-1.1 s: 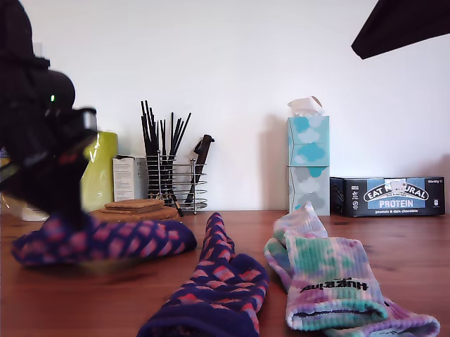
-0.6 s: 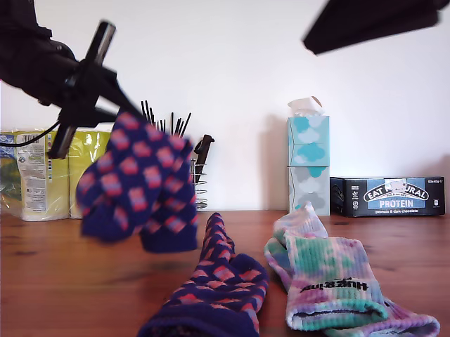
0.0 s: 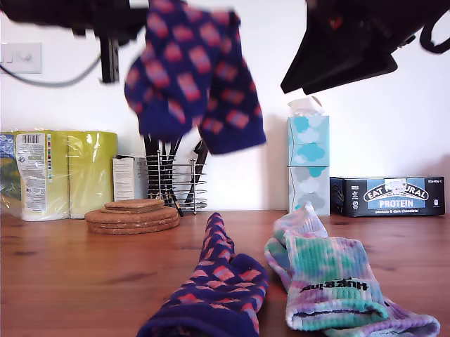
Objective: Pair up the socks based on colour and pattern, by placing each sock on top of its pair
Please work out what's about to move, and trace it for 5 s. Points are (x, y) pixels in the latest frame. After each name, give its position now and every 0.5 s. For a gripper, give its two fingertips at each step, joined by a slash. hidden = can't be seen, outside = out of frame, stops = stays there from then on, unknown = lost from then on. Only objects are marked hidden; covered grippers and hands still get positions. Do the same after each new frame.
navy sock with pink diamonds: (193, 79) (195, 48) (214, 46) (229, 33) (268, 10) hidden hidden hidden hidden (260, 44) (223, 110)
left gripper: (176, 13)/(172, 20) outside outside (187, 30)/(184, 46) (230, 7)/(226, 29) (258, 10)/(253, 22) outside outside outside (238, 55)/(232, 66) (183, 4)/(179, 15)
right gripper: (283, 90)/(306, 93) (246, 60)/(264, 69) (236, 52)/(244, 57) outside outside outside outside outside outside outside outside

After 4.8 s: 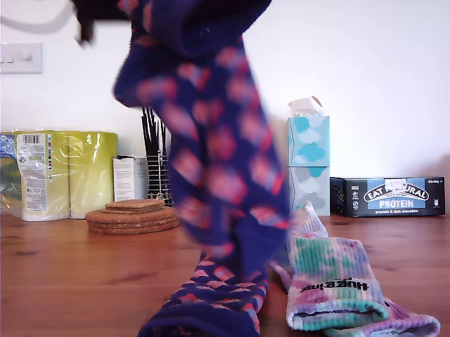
navy sock with pink diamonds: (211, 121) (241, 93) (236, 121) (228, 175) (220, 229) (212, 283) stops
left gripper: (183, 4)/(179, 15) outside (10, 7)/(4, 16) outside outside outside (6, 10)/(2, 18) (58, 31)/(54, 39) outside outside outside
right gripper: outside outside (210, 62)/(218, 66) (199, 125)/(225, 132) (188, 188)/(233, 198) (177, 251)/(240, 263) (247, 164)/(280, 188) (274, 83)/(282, 90) outside outside outside

